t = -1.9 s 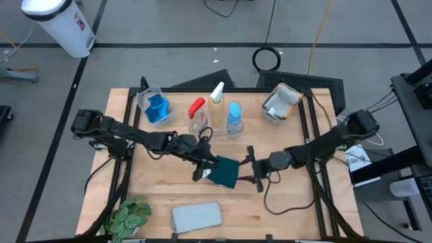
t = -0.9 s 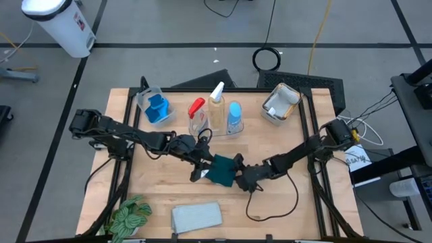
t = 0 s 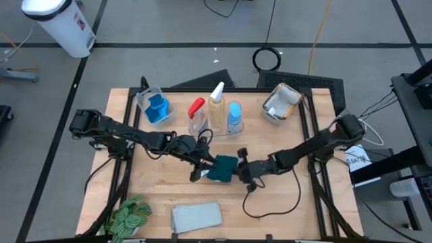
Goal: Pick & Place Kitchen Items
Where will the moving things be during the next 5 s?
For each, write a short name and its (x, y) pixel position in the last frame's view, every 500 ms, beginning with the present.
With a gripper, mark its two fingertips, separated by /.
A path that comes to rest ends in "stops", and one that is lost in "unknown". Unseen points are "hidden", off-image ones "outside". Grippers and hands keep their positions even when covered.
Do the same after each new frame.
dark green cloth: (222, 168) (235, 165) (251, 159) (265, 134) (271, 119) (275, 108) (277, 104) stops
robot's right gripper: (229, 171)/(229, 171) (240, 164)/(240, 163) (255, 158)/(255, 158) (268, 131)/(268, 131) (276, 104)/(276, 104) (283, 92)/(283, 92) (284, 94)/(284, 94) (282, 91)/(285, 89) (272, 93)/(277, 89) (272, 103)/(272, 102) (272, 100)/(273, 100)

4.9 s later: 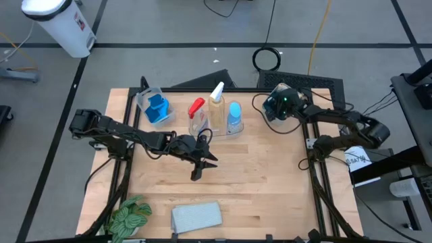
folded light grey cloth: (196, 217) (196, 217) (196, 217) (200, 215) (215, 196) (227, 170) (228, 165) stops
robot's left gripper: (218, 160)/(217, 166) (217, 163)/(216, 169) (186, 206)/(182, 210) (184, 214)/(184, 214) (199, 195)/(199, 196) (217, 162)/(217, 162) (215, 167)/(215, 167) (201, 153)/(201, 154) (196, 151)/(196, 152) stops
robot's right gripper: (272, 102)/(272, 102) (271, 98)/(272, 97) (256, 121)/(256, 121) (251, 127)/(251, 127) (251, 126)/(251, 126) (251, 127)/(251, 127) (252, 134)/(252, 134) (253, 150)/(252, 147) (234, 171)/(235, 157) (244, 156)/(252, 150) (242, 161)/(249, 157)

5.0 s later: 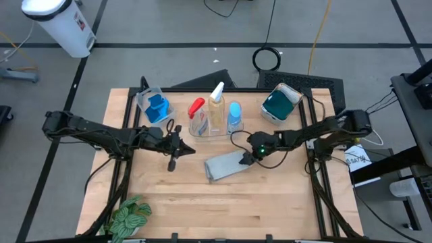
folded light grey cloth: (227, 165) (218, 168) (216, 169) (229, 159) (242, 149) (253, 133) (264, 121) (271, 112) (277, 105) (279, 102) (281, 100)
robot's right gripper: (242, 161)/(249, 157) (238, 165)/(244, 162) (241, 162)/(242, 161) (240, 161)/(240, 161) (255, 141)/(255, 141) (264, 124)/(264, 124) (278, 107)/(278, 107) (290, 95)/(290, 95) (295, 85)/(295, 85) (294, 89)/(294, 89) (290, 93)/(292, 91)

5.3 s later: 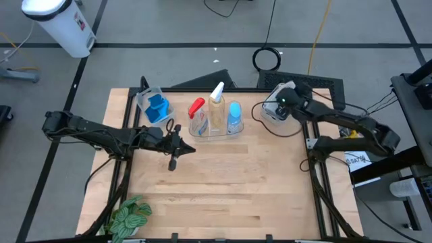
robot's left gripper: (196, 150)/(196, 151) (194, 151)/(194, 152) (165, 136)/(165, 137) (169, 139)/(169, 140) (169, 140)/(169, 141) stops
robot's right gripper: (287, 95)/(293, 88) (281, 96)/(293, 88) (278, 122)/(283, 111) (273, 127)/(278, 116) (269, 131)/(274, 120) stops

